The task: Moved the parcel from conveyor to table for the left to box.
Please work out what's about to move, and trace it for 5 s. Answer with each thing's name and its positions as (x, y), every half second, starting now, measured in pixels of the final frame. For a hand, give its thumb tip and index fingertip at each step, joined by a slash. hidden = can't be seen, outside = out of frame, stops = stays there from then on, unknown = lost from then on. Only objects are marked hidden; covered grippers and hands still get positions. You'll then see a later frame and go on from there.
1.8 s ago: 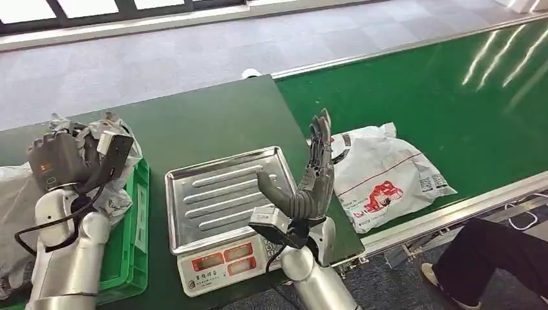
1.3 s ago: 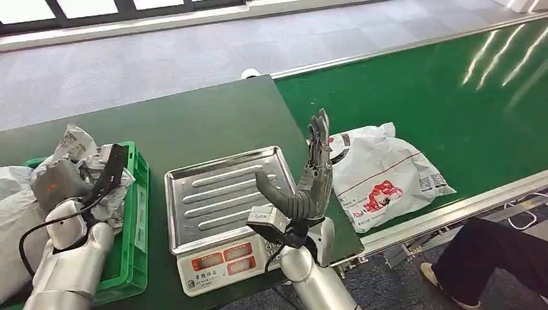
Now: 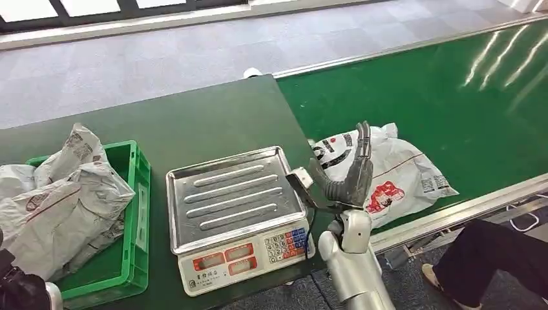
white plastic parcel with red and black print: (382, 177) (382, 177) (381, 176) (376, 176) (375, 176) (386, 157) (344, 121) (247, 131) (206, 162) (197, 164) (191, 176)
left robot hand: outside outside outside (23, 275)/(2, 254) (20, 279)/(1, 265) (16, 284)/(0, 271) (17, 278)/(0, 265) (21, 268)/(1, 248) (45, 240)/(14, 210) (90, 193)/(42, 158) (148, 182)/(94, 138)
right robot hand: (313, 160)/(360, 125) (345, 186)/(389, 156) (350, 205)/(388, 178) (343, 212)/(370, 191) (363, 194)/(382, 189) (411, 160)/(429, 162) (386, 136)/(406, 134) (274, 130)/(292, 127) (219, 151)/(240, 148) (211, 164)/(253, 174) (238, 160)/(196, 147)

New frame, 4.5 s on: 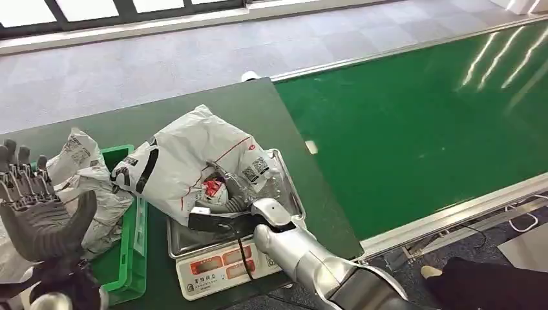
white plastic parcel with red and black print: (197, 164) (191, 176) (192, 178) (195, 178) (214, 174) (204, 166) hidden hidden (39, 167) (51, 184) (52, 187)
left robot hand: (90, 193)/(42, 158) (148, 182)/(94, 138) (176, 190)/(133, 143) (197, 204)/(169, 154) (218, 206)/(214, 192) (193, 185)/(175, 176) outside outside (36, 179)/(17, 174) (65, 194)/(47, 188) outside
right robot hand: (211, 164)/(253, 174) (238, 160)/(196, 147) (313, 210)/(268, 128) (401, 272)/(371, 110) (324, 293)/(357, 120) (273, 274)/(348, 123) (268, 273)/(338, 126) (259, 270)/(330, 127) (258, 269)/(327, 132) (256, 271)/(319, 134) (282, 246)/(315, 119)

